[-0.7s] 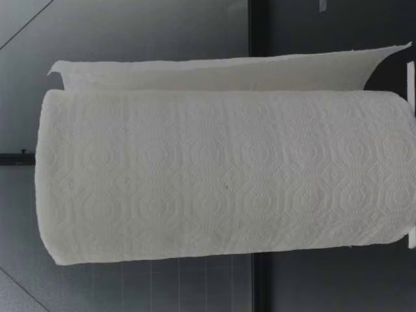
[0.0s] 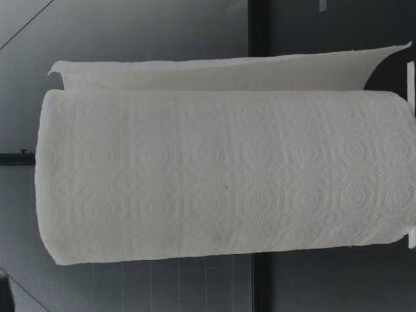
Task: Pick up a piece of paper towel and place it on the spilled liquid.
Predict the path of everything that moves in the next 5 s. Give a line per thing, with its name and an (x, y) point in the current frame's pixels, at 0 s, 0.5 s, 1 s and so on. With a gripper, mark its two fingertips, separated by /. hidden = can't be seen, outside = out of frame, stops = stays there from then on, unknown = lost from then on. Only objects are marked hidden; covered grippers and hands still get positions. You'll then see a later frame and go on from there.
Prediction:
white paper towel sheet: (220, 82) (220, 82) (220, 82) (220, 82) (220, 81) (218, 82) (215, 83) (214, 80) (215, 73) (225, 55) (253, 41)
left gripper: (4, 278)/(1, 286) (21, 246)/(21, 258) (37, 213)/(41, 231) (44, 200)/(49, 220) (44, 201)/(49, 221) stops
right gripper: outside outside (130, 2)/(140, 0) (155, 38)/(159, 18) (188, 87)/(183, 43) (183, 86)/(179, 50) (172, 84)/(169, 59) (163, 78)/(162, 68) (167, 70)/(167, 67) (193, 39)/(192, 35) (218, 3)/(217, 0)

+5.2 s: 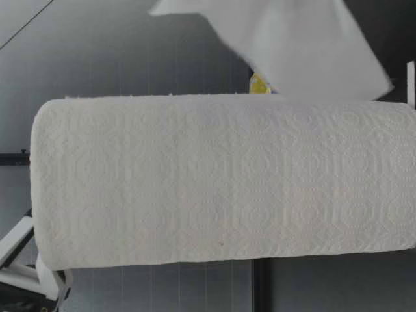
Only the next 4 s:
white paper towel sheet: (286, 27) (326, 8) hidden (210, 6) (246, 7) (258, 10) (266, 17) (269, 27) (270, 33)
left gripper: (42, 201)/(49, 221) (42, 201)/(49, 221) (42, 201)/(49, 221) (42, 201)/(49, 220) (42, 201)/(49, 220) (40, 209)/(47, 228) (37, 214)/(43, 231) (22, 225)/(23, 237) (5, 237)/(1, 246)
right gripper: outside outside outside outside outside outside outside (240, 17)/(144, 21) (242, 27)/(147, 32)

